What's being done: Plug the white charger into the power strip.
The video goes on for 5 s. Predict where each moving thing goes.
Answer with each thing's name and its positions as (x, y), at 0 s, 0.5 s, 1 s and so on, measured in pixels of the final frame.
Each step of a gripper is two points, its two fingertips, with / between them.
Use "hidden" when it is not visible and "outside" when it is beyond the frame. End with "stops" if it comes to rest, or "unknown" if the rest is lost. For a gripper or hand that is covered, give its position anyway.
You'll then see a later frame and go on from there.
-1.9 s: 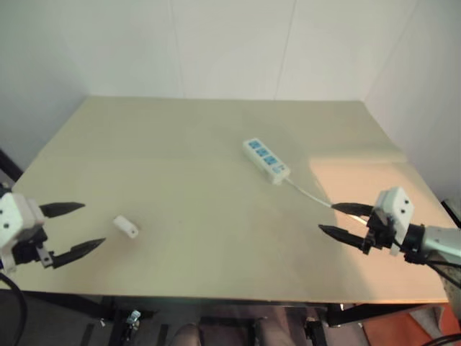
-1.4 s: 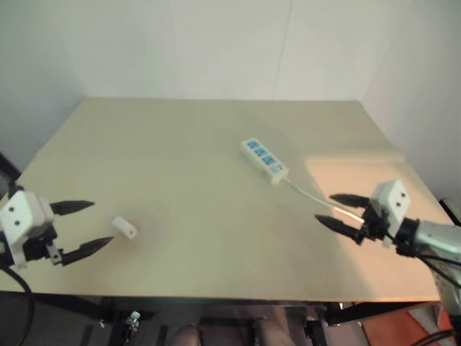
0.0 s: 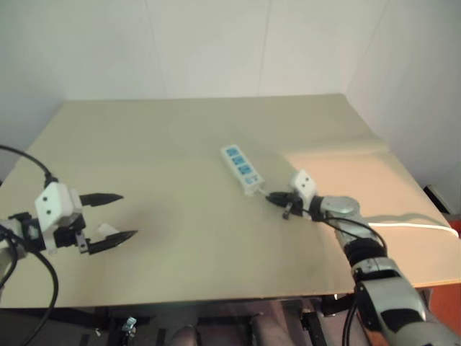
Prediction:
white power strip with blue sockets: (242, 170) (223, 210) (225, 208) (225, 208) (225, 208) (224, 208) (223, 208) (220, 208) (211, 223) (208, 227) (207, 227)
left gripper: (124, 197)/(138, 231) (133, 195)/(144, 229) (135, 195)/(148, 228) (136, 193)/(148, 227) (138, 192)/(149, 226) (138, 191)/(149, 226) (139, 191)/(150, 225) (139, 192)/(150, 226) (132, 187)/(138, 223) (127, 203)/(112, 235) (124, 220)/(94, 246)
right gripper: (268, 194)/(265, 197) (270, 221)/(268, 226) (283, 199)/(273, 222) (267, 197)/(254, 219) (252, 200)/(239, 222) (249, 202)/(236, 223) (246, 204)/(233, 225) (245, 204)/(232, 223) (239, 213)/(229, 238) (236, 216)/(228, 241) (235, 216)/(227, 241)

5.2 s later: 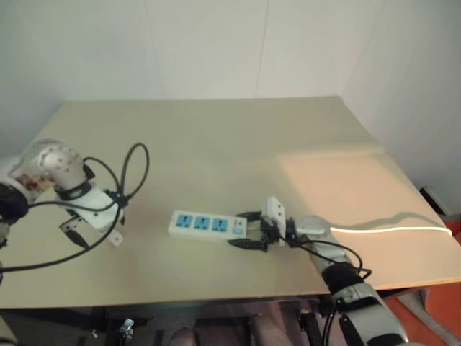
white power strip with blue sockets: (207, 227) (206, 225) (206, 225) (207, 226) (209, 226) (206, 232) (202, 238) stops
white charger: (110, 235) (110, 234) (112, 234) (123, 231) (141, 228) (192, 198) (220, 200) (219, 226) (218, 229) (215, 233) (213, 234)
left gripper: (124, 225)/(89, 249) (132, 225)/(95, 251) (135, 228)/(101, 252) (132, 231)/(120, 242) (152, 228)/(142, 240) (205, 191)/(201, 205) (230, 187)/(233, 200) (228, 214)/(230, 226) (226, 218)/(228, 230) (222, 221)/(224, 234) (214, 223)/(217, 240)
right gripper: (235, 216)/(227, 241) (234, 216)/(225, 241) (234, 216)/(225, 241) (234, 218)/(224, 242) (236, 217)/(227, 241) (232, 219)/(226, 246) (228, 223)/(225, 251) stops

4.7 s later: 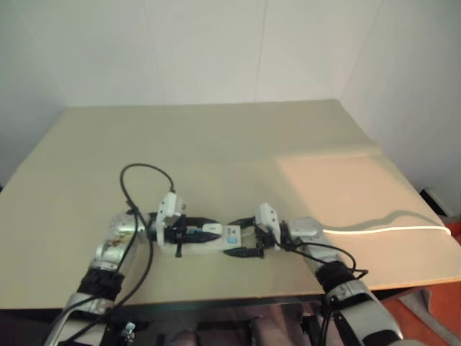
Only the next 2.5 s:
white power strip with blue sockets: (200, 239) (200, 239) (201, 239) (206, 238) (209, 237) (209, 236)
left gripper: (219, 223)/(222, 236) (211, 224)/(214, 242) (212, 216)/(213, 242) (195, 202)/(197, 235) (162, 211)/(163, 246) (138, 229)/(138, 265)
right gripper: (227, 224)/(223, 252) (227, 224)/(223, 252) (227, 224)/(223, 253) (244, 224)/(242, 252) (281, 221)/(277, 249) (314, 216)/(307, 244)

